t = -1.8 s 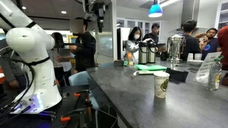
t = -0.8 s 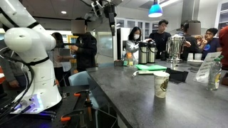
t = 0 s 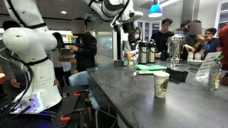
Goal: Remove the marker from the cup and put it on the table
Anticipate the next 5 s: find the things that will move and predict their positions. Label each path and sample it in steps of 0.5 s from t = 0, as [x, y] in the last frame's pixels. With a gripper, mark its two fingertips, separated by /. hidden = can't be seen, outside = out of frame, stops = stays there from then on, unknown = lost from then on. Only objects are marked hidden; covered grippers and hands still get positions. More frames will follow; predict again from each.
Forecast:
gripper: [135, 50]/[133, 50] [145, 59]/[142, 57] [152, 60]/[149, 58] [152, 60]/[149, 58] [156, 64]/[153, 62] [161, 69]/[159, 66] [165, 75]/[163, 72] [165, 77]/[163, 74] [164, 78]/[163, 75] [163, 80]/[161, 78] [163, 81]/[162, 79]

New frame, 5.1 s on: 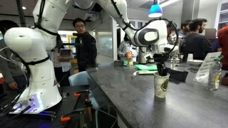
blue-capped marker: hidden hidden hidden [165, 75] [165, 69] [154, 74] [142, 79] [135, 84] [144, 95] [145, 104] [143, 105]
gripper: [164, 81]/[162, 79] [164, 81]/[162, 80] [164, 77]/[162, 76] [167, 70]/[165, 69] [168, 61]/[167, 60] [158, 55]/[158, 55] [137, 67]/[138, 65] [135, 83]/[137, 81] [145, 93]/[148, 91] [146, 99]/[152, 95] [152, 89]/[156, 83]

